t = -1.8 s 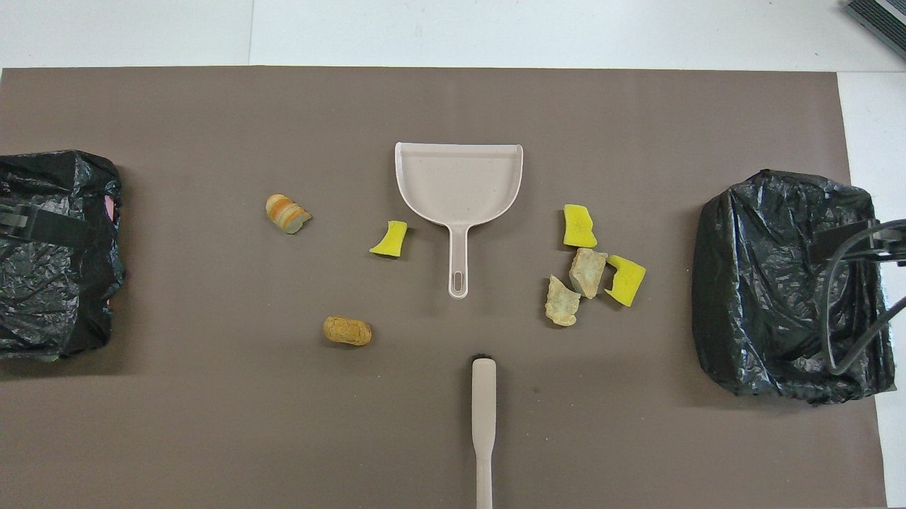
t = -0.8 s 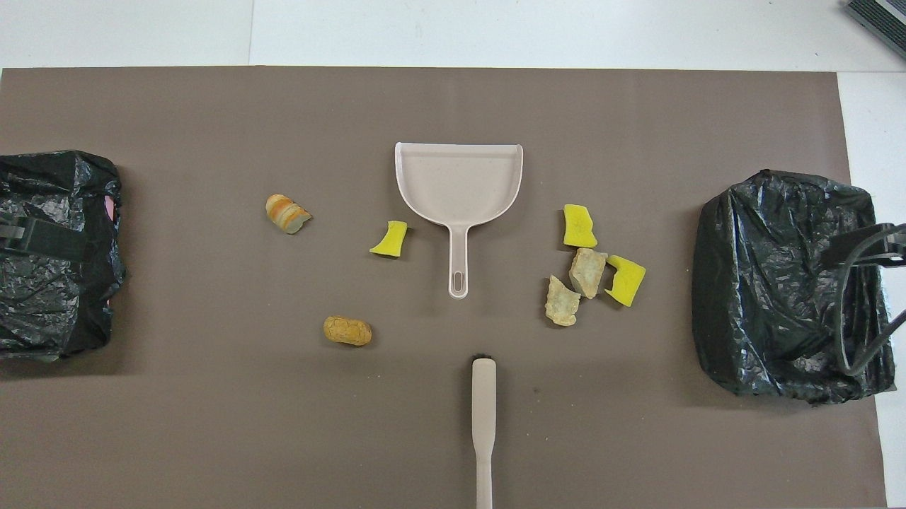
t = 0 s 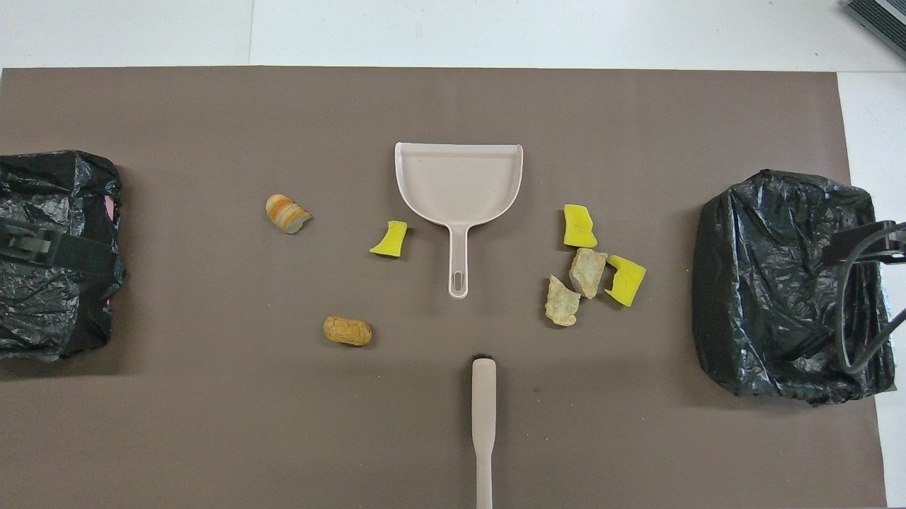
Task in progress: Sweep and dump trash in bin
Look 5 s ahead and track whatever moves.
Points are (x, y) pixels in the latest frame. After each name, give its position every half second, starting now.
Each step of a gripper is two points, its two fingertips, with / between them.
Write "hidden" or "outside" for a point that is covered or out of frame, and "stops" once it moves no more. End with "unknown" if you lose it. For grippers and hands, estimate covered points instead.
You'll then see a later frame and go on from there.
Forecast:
beige hand brush: (484, 433) (484, 433) (484, 433) (484, 433) (484, 433) (484, 433) (484, 433) (458, 420) (427, 406) (349, 348) (283, 258)
robot's left gripper: (102, 260)/(15, 244) (279, 321)/(203, 300) (417, 386)/(353, 368) (491, 449)/(433, 436) (506, 482)/(451, 473) (504, 485)/(452, 478) (498, 477)/(457, 472) (483, 468)/(469, 467) (429, 444)/(415, 442) (350, 386)/(334, 383) (284, 286)/(269, 281)
robot's right gripper: outside/(830, 256) (820, 226)/(747, 222) (673, 196)/(613, 184) (580, 193)/(523, 185) (512, 214)/(458, 202) (489, 233)/(437, 222) (493, 259)/(442, 253) (485, 263)/(438, 259) (468, 261)/(451, 261) (494, 249)/(476, 252) (525, 245)/(511, 256)

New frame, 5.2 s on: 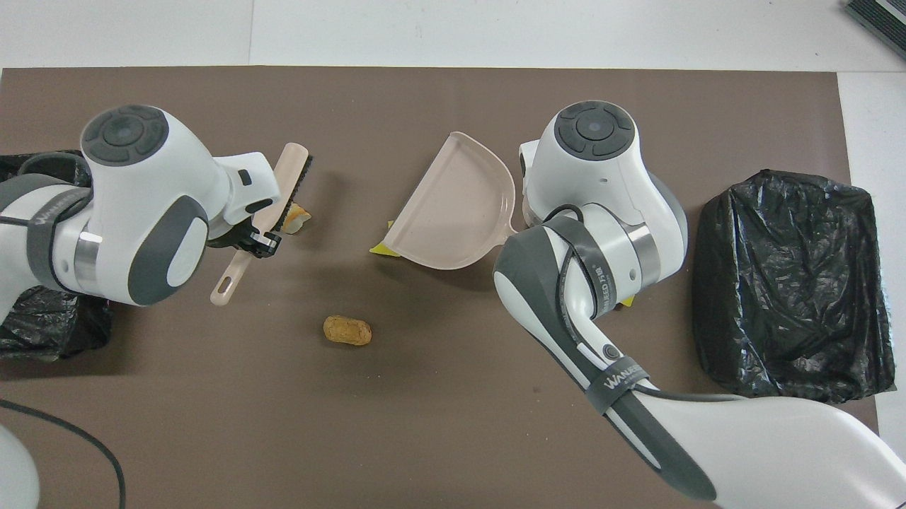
beige dustpan: (466, 212) (476, 247) (466, 266) (452, 276) (452, 279) (450, 288) (444, 305) (447, 305) (459, 301) (464, 301) (468, 296)
beige hand brush: (263, 219) (212, 191) (243, 231) (332, 265) (381, 307) (354, 341) (318, 376) (332, 370) (374, 356) (424, 354) (419, 366)
striped croissant piece: (287, 213) (287, 213) (297, 220) (367, 267) (446, 305) (453, 309) (450, 325) (452, 325) (462, 323) (469, 327) (476, 322)
yellow sponge piece: (389, 239) (389, 239) (390, 239) (398, 241) (452, 269) (455, 265) (449, 280) (453, 279) (463, 277) (468, 275) (473, 265)
brown oval nugget: (347, 331) (347, 331) (347, 331) (347, 331) hidden hidden hidden hidden (392, 315) (448, 305) (451, 304)
robot's left gripper: (260, 250)/(245, 245) (205, 218)/(191, 212) (235, 257)/(222, 252) (324, 290)/(312, 284) (381, 328)/(367, 322) (358, 358)/(342, 356) (333, 402)/(318, 408) (348, 390)/(334, 397) (386, 379)/(372, 383) (441, 375)/(426, 375) (427, 391)/(411, 391)
robot's right gripper: (542, 247)/(532, 262) (565, 261)/(561, 277) (550, 272)/(547, 289) (536, 283)/(533, 300) (536, 285)/(533, 302) (537, 289)/(535, 306) (534, 298)/(534, 316) (536, 301)/(535, 319) (548, 312)/(544, 329) stops

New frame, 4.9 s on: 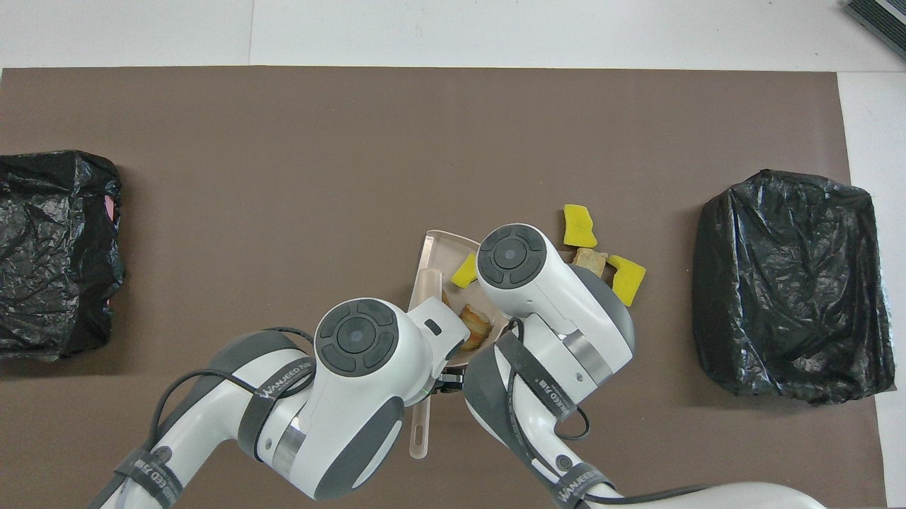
beige dustpan: (463, 301) (484, 280) (521, 255) (623, 238) (731, 233) (852, 262) (893, 281) (901, 274) (905, 259) (822, 227) (696, 189)
beige hand brush: (423, 359) (403, 391) (390, 420) (410, 440) (424, 454) stops
striped croissant piece: (473, 327) (488, 308) (519, 287) (616, 274) (722, 270) (846, 296) (870, 318) (820, 316) (806, 315) hidden hidden
yellow sponge piece: (467, 270) (493, 249) (534, 227) (635, 212) (744, 206) (863, 230) (877, 250) (839, 252) (829, 252) hidden hidden
brown oval nugget: (449, 310) (460, 286) (491, 261) (591, 243) (697, 237) (817, 268) (841, 290) (779, 277) (760, 273) hidden hidden
robot's left gripper: (434, 384)/(419, 384) (411, 415)/(395, 416) (398, 454)/(382, 456) (419, 485)/(404, 487) (435, 488)/(420, 490) (436, 492)/(421, 493) (461, 468)/(411, 469) (411, 371)/(348, 366) (304, 279)/(231, 265) (197, 259)/(115, 245) (167, 257)/(81, 246)
robot's right gripper: (549, 313)/(545, 330) (553, 310)/(549, 327) (604, 286)/(596, 303) (698, 269)/(689, 286) (843, 283)/(835, 300) outside outside outside outside outside (795, 246)/(776, 263)

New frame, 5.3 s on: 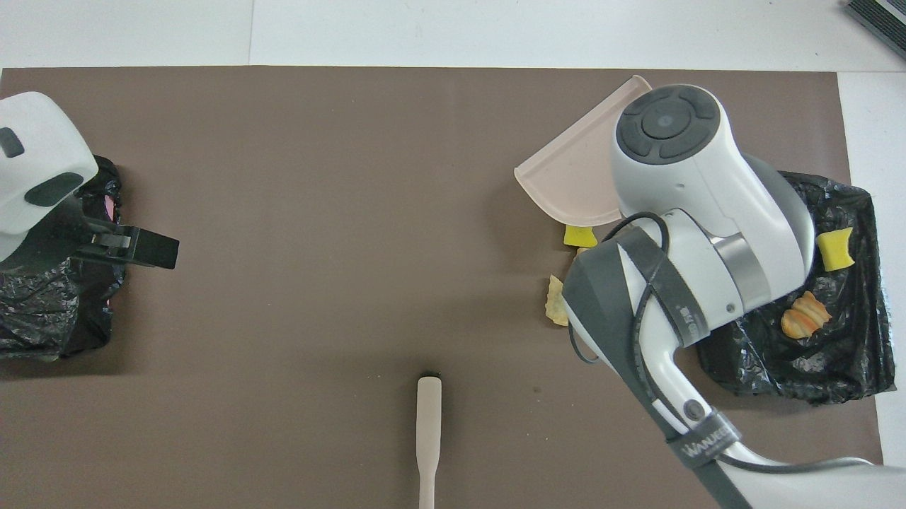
beige dustpan: (612, 167) (488, 162) (437, 190) (418, 204) stops
robot's left gripper: (168, 257)/(81, 245) (171, 258)/(85, 246) (183, 257)/(97, 243) (177, 253)/(91, 238) (176, 250)/(94, 225) (268, 205)/(200, 183) (364, 191)/(303, 181) (409, 204)/(352, 200) (442, 241)/(389, 238) (444, 247)/(394, 245) (428, 250)/(411, 249)
robot's right gripper: (670, 240)/(651, 252) (492, 239)/(472, 239) (443, 262)/(425, 261) (429, 274)/(409, 274) (444, 262)/(390, 263) (451, 297)/(393, 297) (453, 373)/(395, 366) (440, 443)/(383, 436) (453, 499)/(396, 494) outside/(401, 506) (435, 508)/(419, 507)

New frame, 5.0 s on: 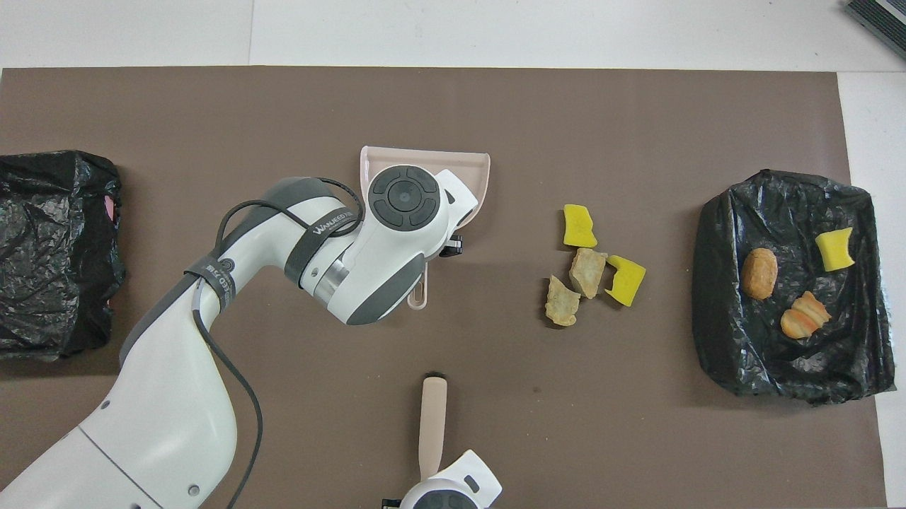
beige dustpan: (423, 202) (421, 198) (416, 202) (419, 207) (419, 230) (421, 249) (422, 266) stops
beige hand brush: (430, 450) (438, 439) (461, 430) (500, 418) (621, 359) (649, 338) (632, 326) (574, 332) (521, 337) (482, 335) (501, 321)
yellow sponge piece: (579, 226) (579, 226) (579, 226) (579, 226) (579, 226) (579, 226) (570, 222) (562, 220) stops
yellow and green sponge piece: (624, 280) (624, 280) (624, 280) (624, 280) (624, 280) (624, 280) (603, 276) (554, 279) (503, 283) (459, 286) (428, 299)
pale croissant piece: (587, 271) (587, 271) (587, 271) (587, 271) (587, 271) (587, 271) (572, 268) (530, 265) (483, 261) (446, 254) (432, 253)
pale croissant piece: (562, 301) (562, 301) (562, 301) (562, 301) (562, 301) (562, 301) (559, 302) (535, 314) (515, 325) hidden hidden
robot's left gripper: (429, 250)/(410, 249) (412, 247)/(395, 242) (381, 249)/(367, 236) (365, 245)/(356, 229) (364, 254)/(361, 236) (364, 273)/(362, 255) (363, 279)/(361, 262) stops
robot's right gripper: (435, 508)/(418, 507) (443, 494)/(428, 493) (474, 483)/(458, 482) (562, 445)/(546, 446) (664, 386)/(647, 387) (698, 365)/(681, 367) (654, 360)/(639, 363) (593, 370)/(578, 372) (533, 378)/(518, 379) (478, 371)/(464, 369) (502, 370)/(486, 370)

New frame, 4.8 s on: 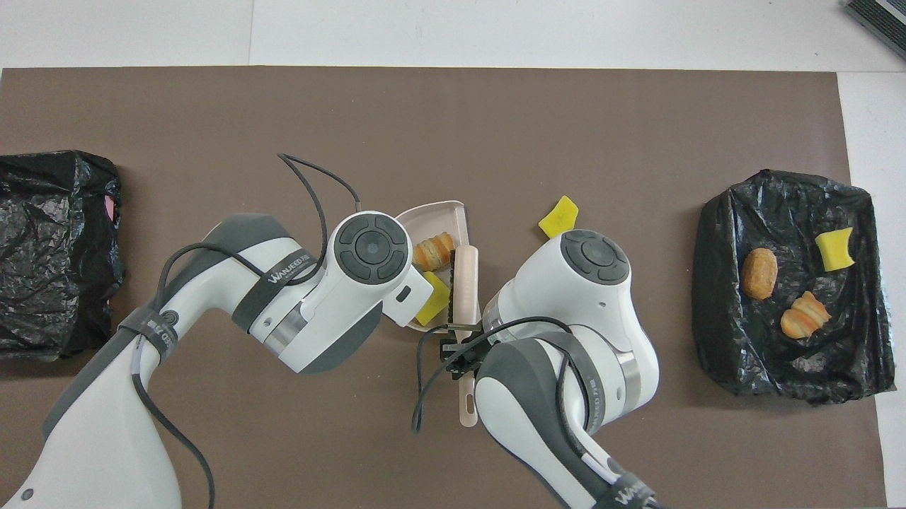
beige dustpan: (422, 269) (416, 274) (401, 278) (386, 296) (378, 313) (375, 321) (370, 330) stops
beige hand brush: (467, 332) (555, 302) (620, 269) (608, 266) (568, 295) (550, 318) (537, 350) (483, 370) (431, 374) (419, 374) (457, 368)
yellow sponge piece: (559, 221) (559, 221) (559, 221) (550, 232) (522, 266) (507, 287) (495, 307) (448, 324) (405, 320) stops
yellow and green sponge piece: (430, 297) (425, 302) (411, 308) (398, 326) (391, 343) (388, 350) (383, 358) (383, 359) hidden hidden hidden
pale croissant piece: (433, 252) (429, 256) (416, 259) (400, 275) (392, 291) (387, 299) (379, 310) (378, 312) (373, 309) stops
pale croissant piece: hidden (483, 345) (483, 345) (483, 345) (483, 345) (482, 346) (481, 349) (450, 362) (402, 362) (388, 361) (390, 361)
robot's left gripper: (361, 284)/(360, 266) (358, 286)/(356, 268) (335, 293)/(332, 276) (321, 317)/(318, 299) (313, 335)/(310, 317) (306, 346)/(303, 329) (303, 355)/(300, 337) stops
robot's right gripper: (472, 374)/(458, 372) (563, 350)/(547, 351) (656, 295)/(641, 300) (639, 285)/(626, 292) (589, 324)/(577, 330) (564, 373)/(550, 378) (559, 396)/(545, 399) (503, 412)/(488, 415) (434, 416)/(420, 417) (421, 416)/(407, 417) (469, 415)/(453, 417)

